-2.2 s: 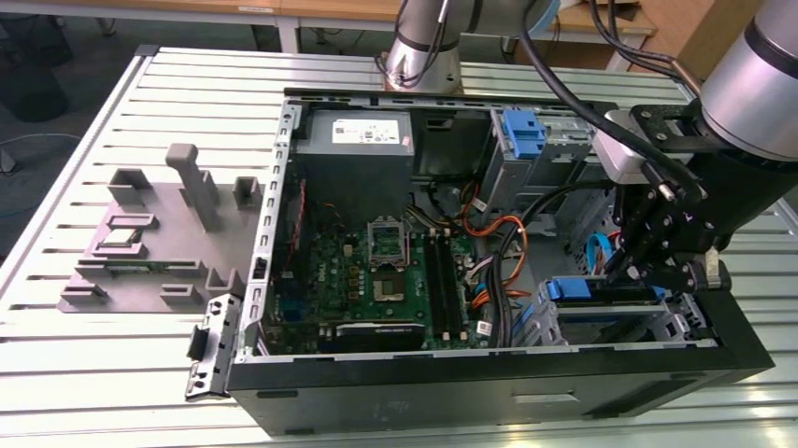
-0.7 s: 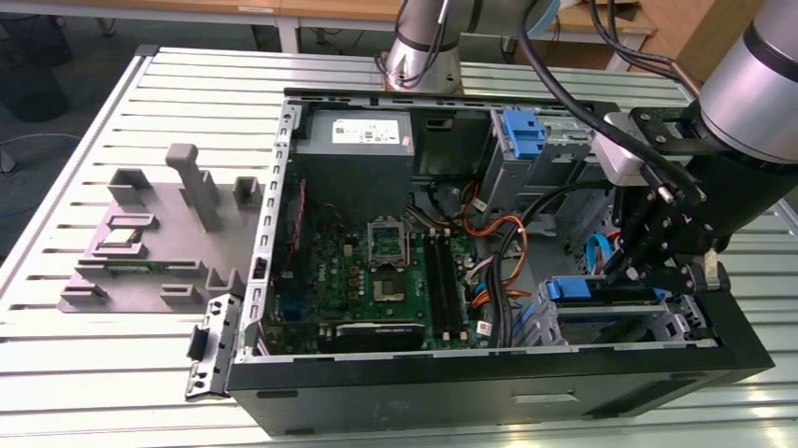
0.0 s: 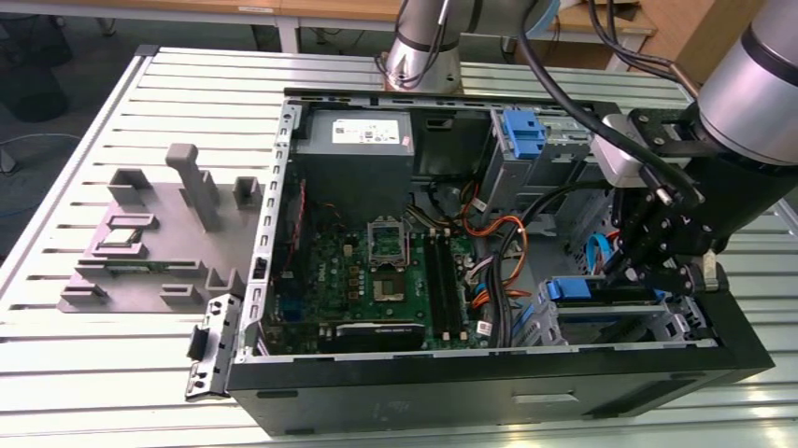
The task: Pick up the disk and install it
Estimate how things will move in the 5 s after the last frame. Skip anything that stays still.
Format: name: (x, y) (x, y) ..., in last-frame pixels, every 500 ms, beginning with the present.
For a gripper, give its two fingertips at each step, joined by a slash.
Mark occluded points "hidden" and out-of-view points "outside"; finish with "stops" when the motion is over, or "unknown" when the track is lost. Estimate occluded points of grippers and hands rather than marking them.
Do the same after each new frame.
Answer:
black SATA power connector with colored wires: (607, 276) (606, 276) (606, 276) (605, 276) (605, 276) (605, 276) (607, 273) (611, 269) (616, 263) stops
black robot gripper: (603, 271)/(610, 279) (603, 271)/(609, 279) (602, 272)/(608, 279) (601, 273)/(607, 280) (601, 273)/(607, 280) (600, 271)/(607, 282) (603, 267)/(610, 280) (607, 261)/(615, 276) (612, 255)/(621, 270) stops

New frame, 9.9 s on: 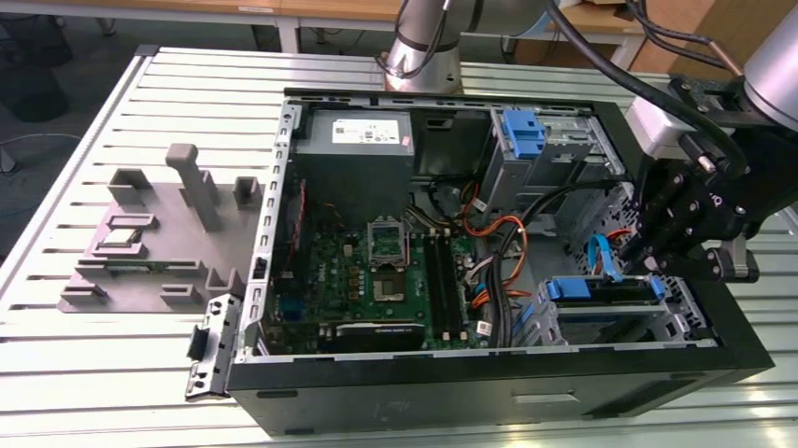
black SATA power connector with colored wires: (625, 261) (626, 259) (627, 256) (627, 256) (627, 254) (624, 249) (622, 244) (625, 241) (628, 237) (631, 234) (634, 231)
black robot gripper: (621, 256)/(627, 268) (622, 254)/(629, 265) (625, 250)/(631, 261) (625, 249)/(631, 261) (624, 248)/(630, 259) (621, 243)/(628, 254) (618, 238)/(625, 249) (621, 234)/(628, 246) (624, 231)/(631, 242) (627, 228)/(634, 239) (630, 225)/(638, 236)

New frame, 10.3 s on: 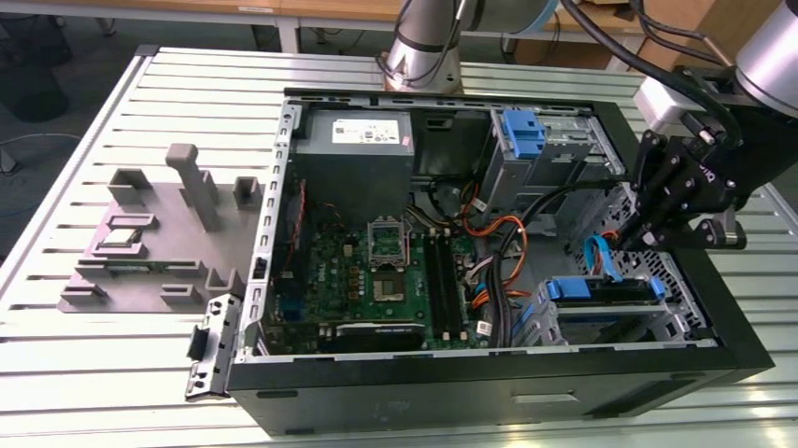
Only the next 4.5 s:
black SATA power connector with colored wires: (621, 239) (621, 240) (621, 243) (622, 246) (623, 250) (624, 253) (625, 256) (625, 257) (627, 259) (628, 263)
black robot gripper: (617, 233)/(623, 244) (617, 234)/(623, 245) (618, 237)/(624, 248) (619, 240)/(624, 251) (621, 243)/(625, 255) (622, 247)/(625, 258) (623, 250)/(626, 261) (624, 251)/(627, 262) (625, 253)/(628, 264) (627, 257)/(629, 268)

